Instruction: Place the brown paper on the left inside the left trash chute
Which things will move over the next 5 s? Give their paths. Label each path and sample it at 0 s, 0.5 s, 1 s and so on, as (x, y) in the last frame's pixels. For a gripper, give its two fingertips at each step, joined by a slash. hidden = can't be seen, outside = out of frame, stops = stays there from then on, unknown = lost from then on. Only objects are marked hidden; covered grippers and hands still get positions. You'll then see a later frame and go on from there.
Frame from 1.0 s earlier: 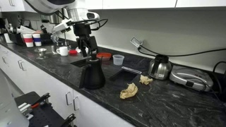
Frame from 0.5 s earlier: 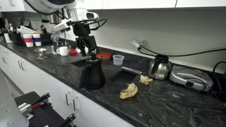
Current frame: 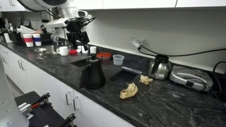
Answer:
gripper: (87, 50)/(77, 49) (85, 48)/(75, 48) (84, 48)/(75, 48) (81, 49)/(74, 48) (82, 54)/(77, 52) (82, 53)/(77, 52) (80, 59)/(77, 56) (83, 64)/(84, 60) (84, 64)/(85, 60) (86, 69)/(89, 65) (88, 72)/(91, 68)

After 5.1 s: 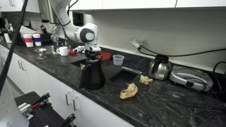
crumpled brown paper: (86, 68) (85, 67) (84, 64) (81, 57) (77, 52) (75, 54) (80, 58) (81, 63) hidden hidden hidden
gripper: (88, 72)/(91, 69) (89, 71)/(90, 70) (87, 69)/(87, 69) (86, 59)/(86, 59) (80, 53)/(80, 53) (81, 55)/(81, 55) (84, 59)/(84, 59) (85, 60)/(83, 57) (85, 55)/(83, 51) (81, 52)/(80, 48) (82, 53)/(80, 49)

